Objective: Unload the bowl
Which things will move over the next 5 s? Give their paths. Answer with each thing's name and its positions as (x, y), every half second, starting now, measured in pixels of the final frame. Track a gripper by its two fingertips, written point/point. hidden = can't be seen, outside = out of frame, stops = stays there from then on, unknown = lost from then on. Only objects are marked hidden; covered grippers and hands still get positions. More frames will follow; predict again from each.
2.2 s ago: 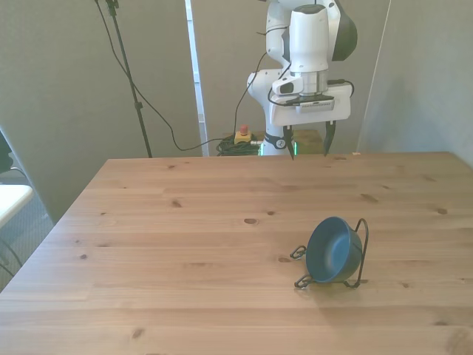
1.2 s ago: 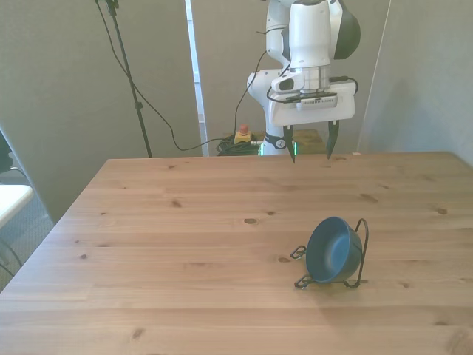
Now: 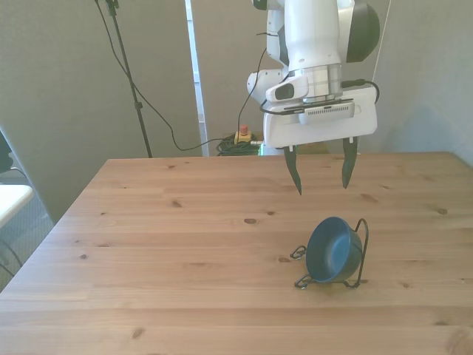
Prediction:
gripper: (301, 189)/(342, 183) (316, 208)/(357, 198) (326, 210)/(367, 195) (331, 209)/(372, 194) (329, 209)/(371, 195) (324, 214)/(366, 200) (319, 218)/(361, 202) (317, 227)/(357, 210) (315, 231)/(354, 214) (318, 230)/(356, 212) (325, 232)/(348, 221)

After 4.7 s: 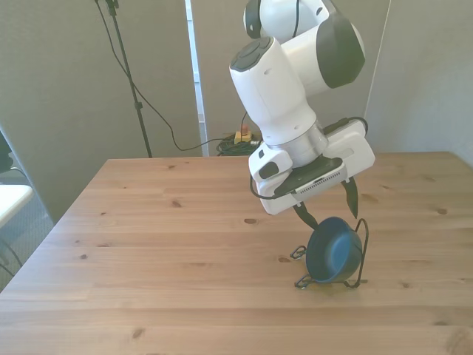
blue bowl: (333, 250) (333, 250) (330, 244) (333, 236) (343, 207) (339, 180) (314, 181) (288, 188) (284, 193) (279, 198) (276, 202)
gripper: (321, 229)/(354, 214) (330, 231)/(348, 222) (342, 218)/(344, 216) (344, 208)/(344, 208) (354, 178)/(354, 178) (349, 157)/(349, 157) (328, 163)/(328, 163) (306, 173)/(306, 173) (290, 182)/(290, 182) (292, 185)/(292, 185) (296, 186)/(303, 183)

